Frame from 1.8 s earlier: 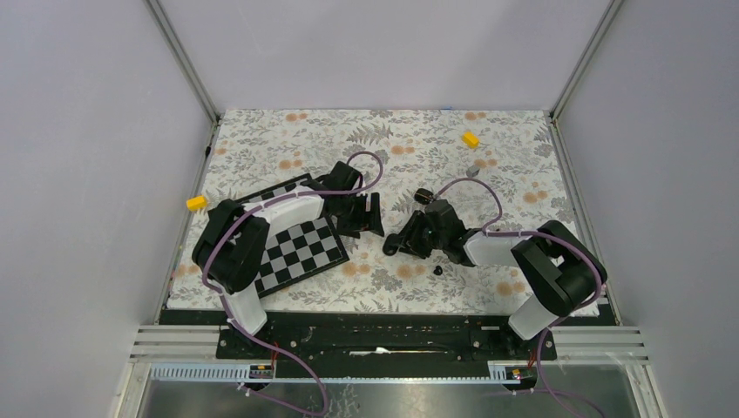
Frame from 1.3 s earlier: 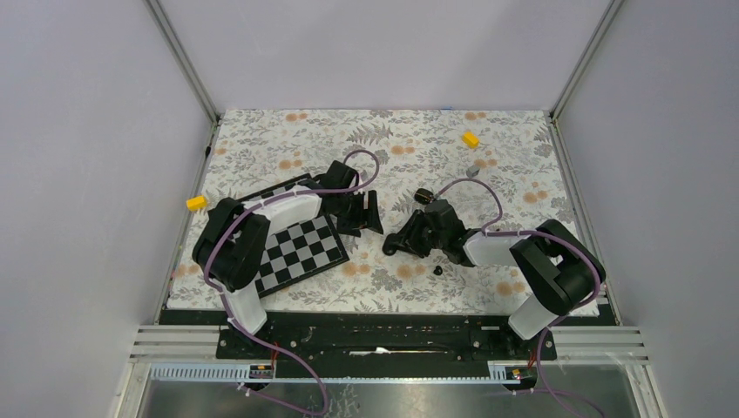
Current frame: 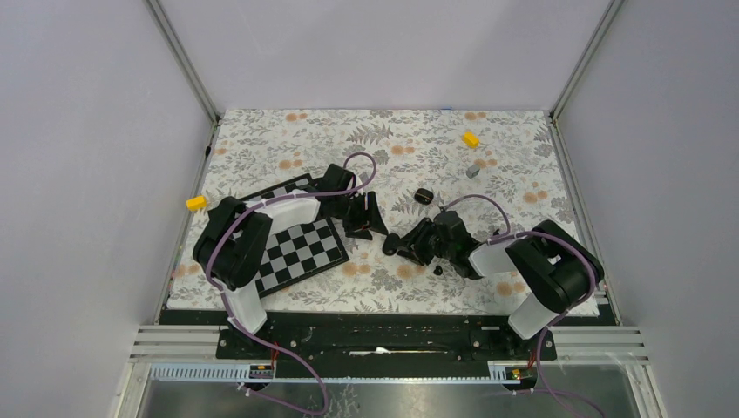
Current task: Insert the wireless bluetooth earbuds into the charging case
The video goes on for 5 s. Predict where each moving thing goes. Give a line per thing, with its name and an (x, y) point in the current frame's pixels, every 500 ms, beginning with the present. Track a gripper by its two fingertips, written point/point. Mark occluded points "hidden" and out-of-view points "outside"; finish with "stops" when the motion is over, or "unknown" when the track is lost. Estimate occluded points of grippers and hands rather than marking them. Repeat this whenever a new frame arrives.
robot's right gripper: (393, 244)/(398, 251) (391, 242)/(397, 249) (392, 239)/(397, 245) (390, 234)/(395, 241) (387, 231)/(391, 237) (386, 231)/(390, 236) (386, 231)/(391, 237) (388, 233)/(391, 236) (386, 236)/(389, 239) (390, 240)/(392, 243) (398, 237)/(400, 240)

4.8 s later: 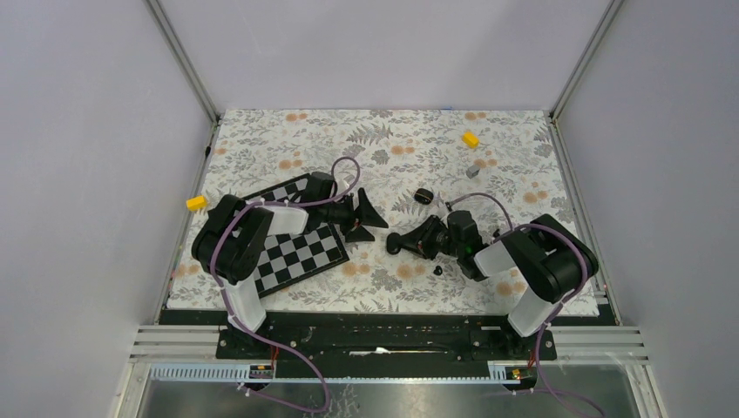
black oval charging case: (394, 244) (394, 236) (393, 227) (393, 222) (393, 221) (394, 220) (395, 219) (393, 222) (386, 231) stops
robot's left gripper: (376, 237)/(388, 225) (380, 233)/(388, 221) (385, 228)/(389, 217) (391, 224)/(393, 216) (391, 223)/(392, 219) (392, 222)/(392, 218) (392, 218)/(392, 215) (390, 222)/(392, 219) (384, 231)/(386, 229) stops
robot's right gripper: (397, 239)/(400, 242) (398, 232)/(400, 235) (397, 224)/(399, 227) (397, 219)/(399, 221) (398, 217)/(399, 220) (397, 215)/(402, 224) (406, 227)/(413, 236) (419, 216)/(432, 225) (467, 241)/(487, 248) (475, 237)/(478, 238) (470, 242)/(474, 243)

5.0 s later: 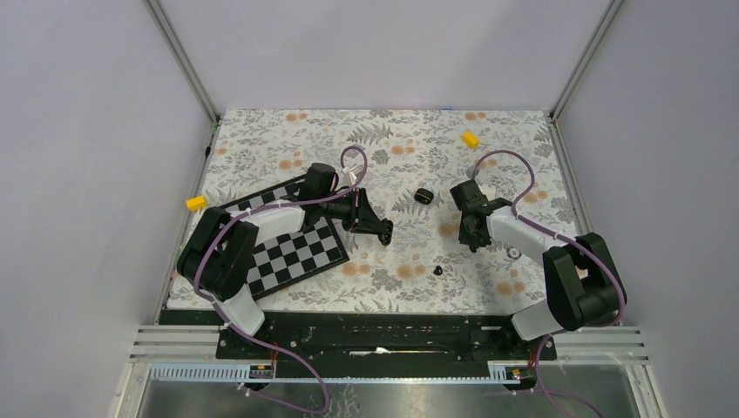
black earbud: (473, 248) (472, 247) (472, 247) (454, 247) (432, 242) (418, 238) (406, 237) (396, 236) (394, 236) (394, 236) hidden
robot's right gripper: (470, 242)/(474, 243) (468, 242)/(473, 243) (472, 243)/(472, 243) (451, 241)/(451, 241) (431, 238)/(431, 238) (413, 236)/(413, 236) (410, 228)/(410, 228) (395, 237)/(395, 237) stops

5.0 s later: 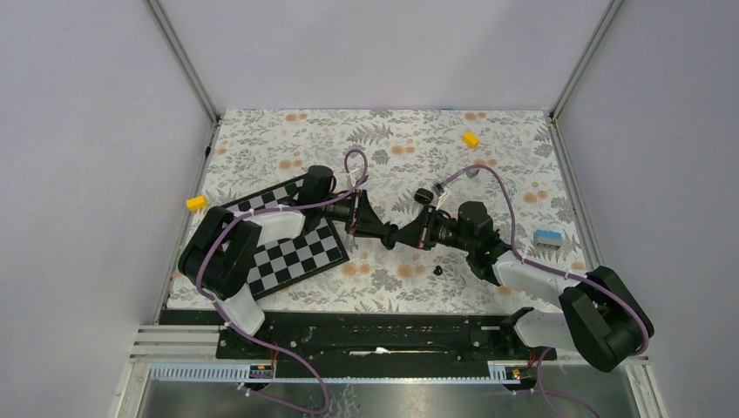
black earbud: (438, 270) (438, 270) (438, 270) (438, 270) (438, 270) (438, 270) (437, 270) (435, 270) (436, 271) (421, 245) (396, 228)
robot's right gripper: (391, 235)/(391, 235) (389, 234)/(389, 234) (390, 234)/(390, 234) (390, 235)/(392, 235) (394, 236)/(400, 235) (428, 244)/(440, 247) (447, 270)/(456, 273) (437, 265)/(445, 268) (437, 266)/(437, 266) (427, 236)/(427, 236) (402, 222)/(402, 222)

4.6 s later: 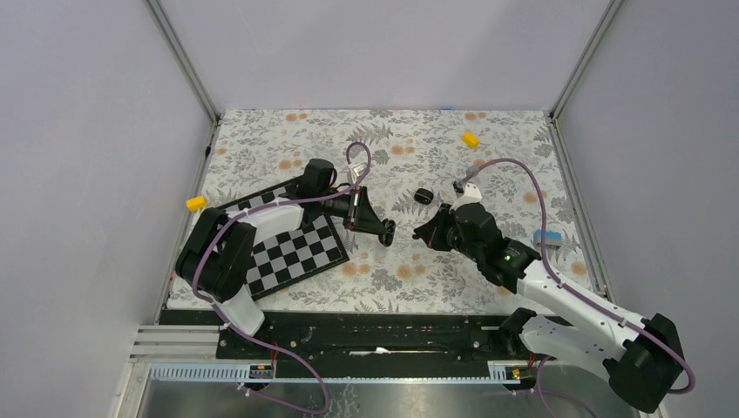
black oval charging case: (387, 232) (387, 232) (387, 232) (387, 232) (387, 232) (387, 232) (387, 232) (387, 232) (398, 219) (406, 191) (392, 199)
black earbud: (416, 236) (389, 225) (389, 224) (389, 225) (389, 225) (389, 225) hidden hidden hidden hidden hidden
robot's left gripper: (385, 232)/(387, 231) (385, 232)/(387, 231) (386, 232)/(387, 231) (386, 232)/(387, 231) (386, 231)/(387, 230) (386, 231)/(387, 230) (386, 232)/(387, 230) (385, 232)/(387, 231) (395, 221)/(396, 220) (406, 189)/(408, 187) (388, 199)/(391, 197)
robot's right gripper: (418, 230)/(418, 230) (398, 220)/(398, 220) (395, 218)/(395, 218) (394, 220)/(394, 220) (396, 221)/(396, 221) (396, 221)/(396, 221) (388, 222)/(396, 223) (396, 215)/(409, 217) (447, 219)/(467, 226) (461, 237)/(481, 245) (459, 239)/(481, 247)

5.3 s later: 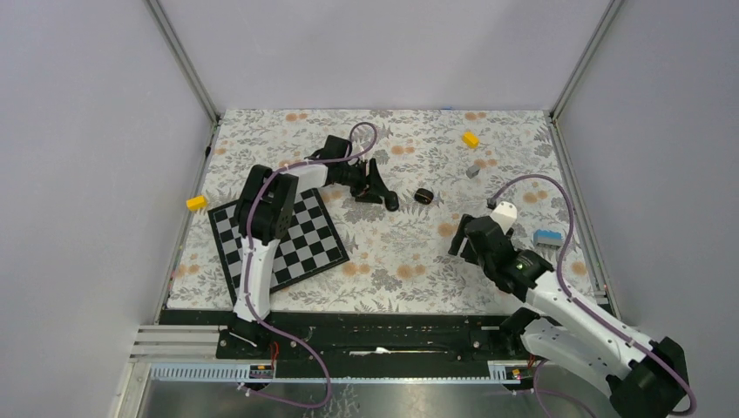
robot's left gripper: (382, 201)/(391, 196) (355, 190)/(374, 187) (348, 228)/(367, 223) (351, 228)/(370, 223) (355, 232)/(374, 227) (360, 236)/(379, 232) stops
robot's right gripper: (454, 240)/(479, 247) (432, 198)/(462, 200) (416, 193)/(442, 188) (420, 195)/(437, 191) (423, 210)/(445, 205) (427, 211)/(448, 209) (416, 208)/(437, 208) (407, 196)/(431, 195) (411, 197)/(435, 195) (421, 201)/(445, 199) (419, 200)/(441, 197)

